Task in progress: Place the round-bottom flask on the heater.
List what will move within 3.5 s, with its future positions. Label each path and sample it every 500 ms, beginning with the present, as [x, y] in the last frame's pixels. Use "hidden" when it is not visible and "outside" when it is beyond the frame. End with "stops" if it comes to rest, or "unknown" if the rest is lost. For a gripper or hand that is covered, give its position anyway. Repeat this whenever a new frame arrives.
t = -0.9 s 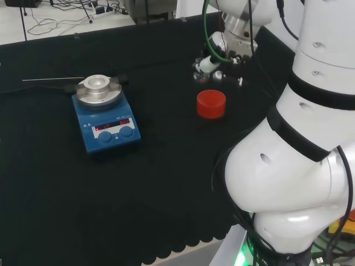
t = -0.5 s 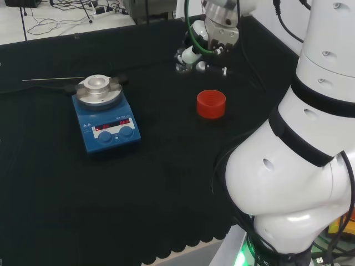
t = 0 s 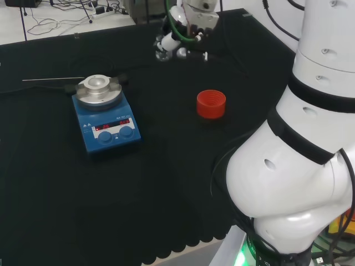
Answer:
clear round-bottom flask: [163, 52] [133, 47] [105, 54] [98, 58] [94, 64] [95, 71] [96, 75] [96, 79]
robot's hand: [162, 45] [132, 39] [103, 48] [94, 52] [90, 59] [92, 66] [91, 69] [92, 73]

